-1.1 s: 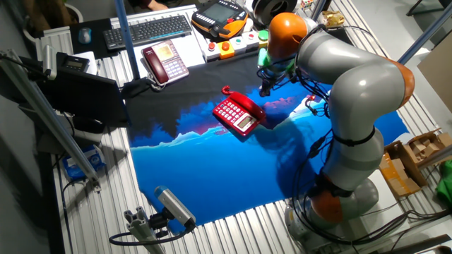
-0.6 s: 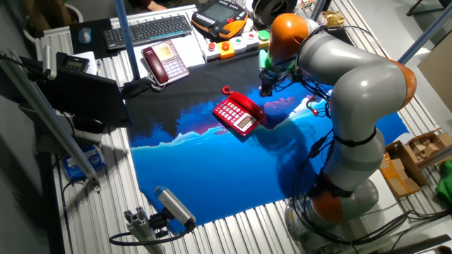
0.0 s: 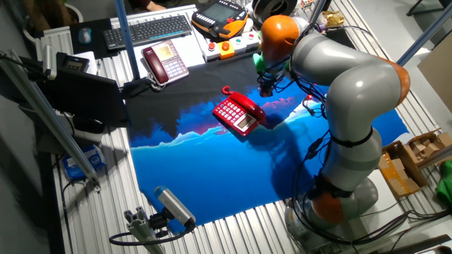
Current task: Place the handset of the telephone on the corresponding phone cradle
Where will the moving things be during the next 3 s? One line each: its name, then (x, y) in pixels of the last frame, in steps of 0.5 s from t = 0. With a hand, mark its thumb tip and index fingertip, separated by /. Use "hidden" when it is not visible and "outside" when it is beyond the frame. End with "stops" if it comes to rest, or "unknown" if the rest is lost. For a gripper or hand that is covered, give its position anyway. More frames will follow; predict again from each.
human hand: (162, 6)/(166, 9) (162, 5)/(167, 9) (162, 5)/(168, 8) (170, 8)/(172, 15) (177, 11)/(175, 22) (170, 14)/(167, 25) (166, 16)/(162, 26)

